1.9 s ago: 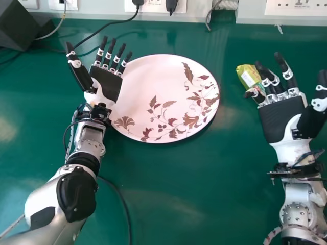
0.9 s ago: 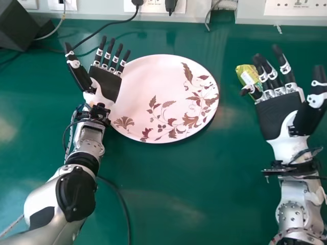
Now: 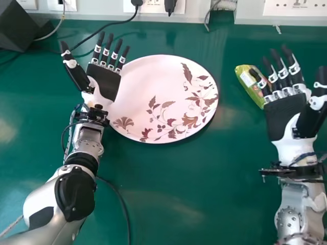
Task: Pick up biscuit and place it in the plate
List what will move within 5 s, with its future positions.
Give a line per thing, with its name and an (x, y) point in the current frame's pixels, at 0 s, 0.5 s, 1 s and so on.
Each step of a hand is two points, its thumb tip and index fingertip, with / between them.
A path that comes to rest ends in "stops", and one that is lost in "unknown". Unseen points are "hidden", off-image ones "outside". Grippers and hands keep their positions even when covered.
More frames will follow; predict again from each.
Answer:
right robot hand: (323, 68)/(284, 46) (304, 65)/(285, 41) (284, 63)/(285, 35) (263, 61)/(279, 28) (244, 52)/(268, 22) (237, 52)/(263, 23) (233, 55)/(260, 26) (230, 60)/(257, 30) (227, 70)/(255, 40) (223, 80)/(253, 50) (229, 78)/(257, 51)

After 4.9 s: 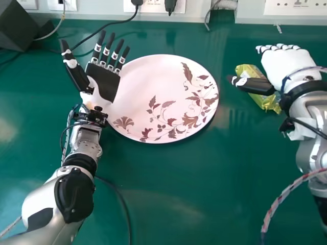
right robot hand: (228, 78)/(256, 51) (234, 77)/(261, 52) (236, 79)/(261, 57) (235, 85)/(259, 65) (238, 88)/(261, 69) (245, 92)/(267, 74) (248, 94)/(269, 75) (248, 94)/(269, 77) (247, 96)/(267, 78) (249, 98)/(267, 79) (251, 99)/(268, 80)

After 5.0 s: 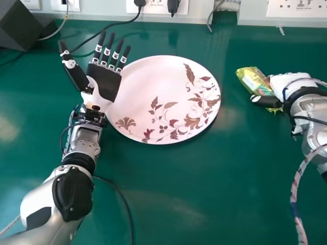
yellow-green biscuit packet: (261, 89) (261, 89) (262, 90) (262, 91) (263, 91) (264, 93) (268, 87) (273, 77) (270, 70) (264, 63) (253, 61)
left robot hand: (61, 42)/(104, 31) (60, 43)/(102, 32) (58, 44)/(100, 34) (56, 45)/(98, 35) stops
right robot hand: (251, 99)/(268, 80) (252, 100)/(269, 81) (253, 100)/(269, 81) (253, 101)/(270, 82) (253, 100)/(271, 83) (252, 99)/(272, 83) (256, 92)/(277, 77) (260, 83)/(282, 68) (257, 76)/(281, 60) (250, 70)/(276, 52) (239, 68)/(265, 49)

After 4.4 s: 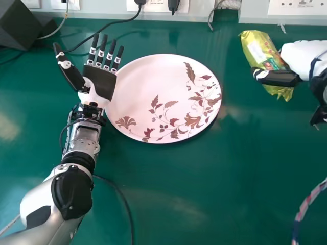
yellow-green biscuit packet: (266, 64) (255, 61) (243, 59) (232, 58) (219, 61) (204, 66) (191, 72) (181, 75) (176, 81) (175, 85) (176, 86)
right robot hand: (252, 71)/(278, 53) (242, 69)/(268, 50) (231, 66)/(257, 47) (220, 65)/(246, 45) (208, 68)/(232, 48) (194, 73)/(218, 52) (182, 80)/(204, 58) (172, 83)/(193, 61) (167, 89)/(186, 68) (166, 92)/(184, 73) (166, 94)/(184, 75)

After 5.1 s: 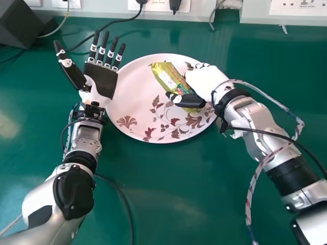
left robot hand: (56, 41)/(98, 31) (57, 42)/(98, 31) (59, 42)/(99, 32) (60, 43)/(100, 33) (62, 43)/(102, 35) (66, 43)/(106, 34) (70, 41)/(110, 33) (72, 40)/(113, 31) (71, 40)/(113, 30) (69, 40)/(111, 28) (69, 40)/(111, 28)
right robot hand: (167, 94)/(184, 76) (165, 94)/(183, 76) (164, 94)/(181, 75) (164, 93)/(180, 75) (163, 93)/(180, 75) (163, 93)/(180, 75) (164, 94)/(180, 75) (164, 95)/(180, 76) (163, 97)/(180, 77) (166, 97)/(180, 74) (170, 95)/(182, 69)

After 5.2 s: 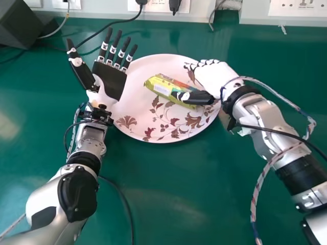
left robot hand: (69, 40)/(110, 28) (68, 40)/(110, 28) (70, 40)/(111, 29) (71, 40)/(112, 30) (72, 39)/(113, 30) stops
right robot hand: (172, 93)/(184, 67) (173, 84)/(186, 57) (172, 80)/(189, 49) (174, 74)/(192, 41) (176, 69)/(195, 33) (181, 63)/(201, 25) (193, 53)/(215, 17) (206, 44)/(228, 9) (228, 36)/(249, 6) (252, 33)/(263, 7) (277, 33)/(271, 11)

